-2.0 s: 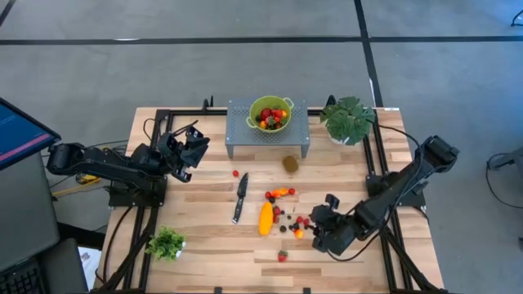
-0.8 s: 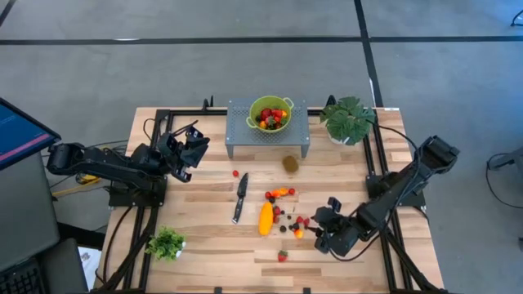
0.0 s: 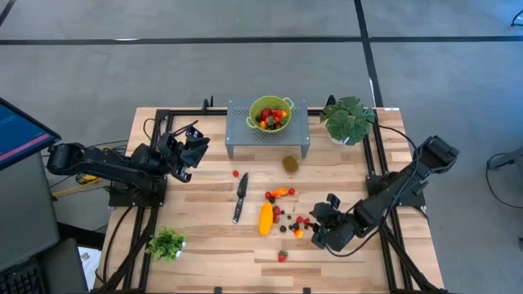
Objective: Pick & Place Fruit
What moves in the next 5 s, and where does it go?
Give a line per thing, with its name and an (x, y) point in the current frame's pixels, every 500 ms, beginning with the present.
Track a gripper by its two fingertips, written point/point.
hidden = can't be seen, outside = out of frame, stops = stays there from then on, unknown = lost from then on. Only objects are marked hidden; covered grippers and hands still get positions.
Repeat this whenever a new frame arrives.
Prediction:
small red strawberry: (306, 221) (305, 220) (304, 219) hidden hidden hidden hidden (268, 131) (274, 119) stops
robot's right gripper: (306, 223)/(309, 214) (305, 225)/(308, 217) (300, 222)/(303, 214) (301, 222)/(303, 216) (304, 220)/(306, 215) (300, 221)/(302, 217) (271, 180)/(272, 174) (267, 125)/(270, 120) (274, 119)/(277, 114) (269, 122)/(276, 111) (261, 157)/(264, 146)

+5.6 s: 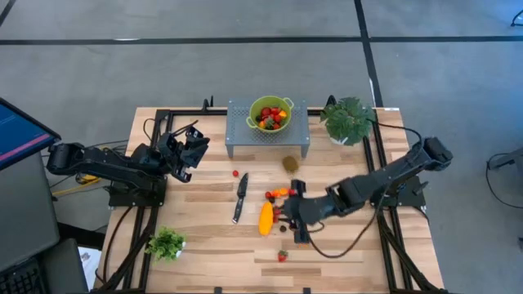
blackberry: (283, 229) hidden hidden hidden hidden hidden (266, 143) (274, 125) (280, 121) hidden (281, 123)
robot's right gripper: (279, 219)/(279, 210) (284, 231)/(284, 224) (282, 236)/(285, 224) (282, 234)/(284, 223) (280, 230)/(281, 225) (279, 231)/(280, 225) (262, 178)/(263, 171) (273, 124)/(275, 119) (277, 120)/(281, 115) (273, 130)/(280, 119) (278, 193)/(281, 182)

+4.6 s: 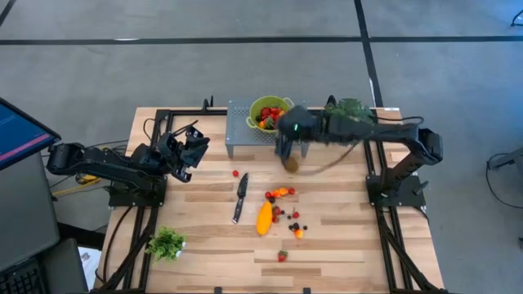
leafy red strawberry: (275, 219) (275, 219) (275, 219) (275, 219) (275, 219) hidden hidden hidden hidden (273, 119) (273, 116)
robot's right gripper: (272, 138)/(278, 127) (280, 199)/(282, 188) (283, 223)/(285, 212) (280, 222)/(282, 211) (280, 221)/(281, 213) (278, 222)/(279, 215) (279, 219)/(279, 219) (274, 212)/(274, 212) (266, 155)/(266, 155) (276, 118)/(276, 118) (277, 115)/(279, 111)

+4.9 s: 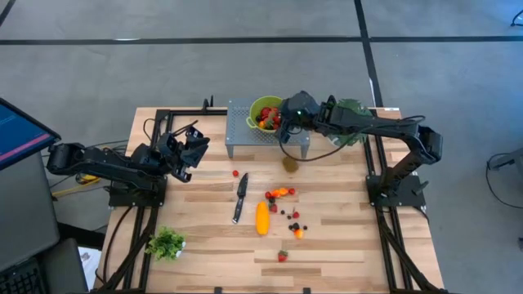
strawberry with green stem: (296, 214) (296, 214) (296, 214) (296, 214) (296, 214) (296, 214) (296, 214) (296, 214) (296, 214) (296, 214) (279, 207)
robot's right gripper: (277, 115)/(279, 112) (268, 116)/(275, 106) (256, 139)/(261, 125) (267, 191)/(269, 180) (280, 213)/(282, 203) (292, 210)/(296, 200) (293, 218)/(296, 210) (295, 218)/(298, 210) (293, 218)/(296, 211) (294, 218)/(296, 214) (277, 212)/(278, 207)

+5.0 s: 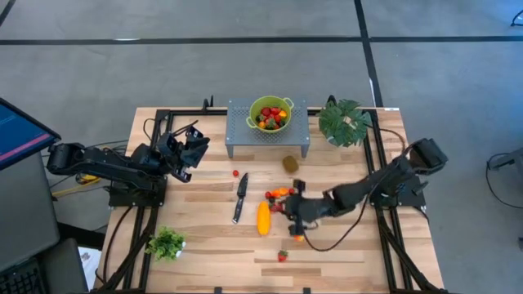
strawberry with green stem: (279, 207) (267, 143) (274, 121) (281, 115) stops
robot's right gripper: (277, 212)/(278, 207) (258, 148)/(260, 142) (276, 115)/(280, 111) (279, 115)/(283, 111) (277, 116)/(285, 107) (285, 162)/(290, 151) (283, 216)/(284, 204) (284, 222)/(286, 212) stops

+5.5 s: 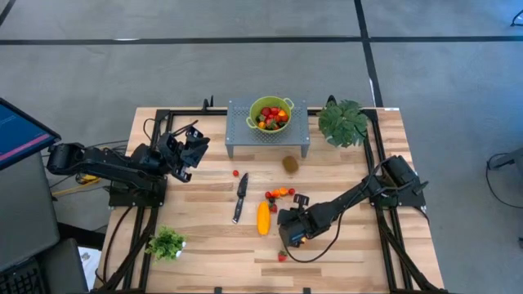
blueberry: hidden (271, 202) (264, 166) (272, 105) (276, 107) hidden hidden hidden hidden hidden hidden
robot's right gripper: (288, 218)/(288, 216) (282, 219)/(283, 217) (263, 170)/(263, 167) (269, 107)/(270, 105) (272, 108)/(273, 106) (275, 111)/(279, 107) (266, 116)/(273, 105) (259, 131)/(265, 118) (268, 164)/(272, 150) (274, 193)/(277, 179) (282, 211)/(287, 197)

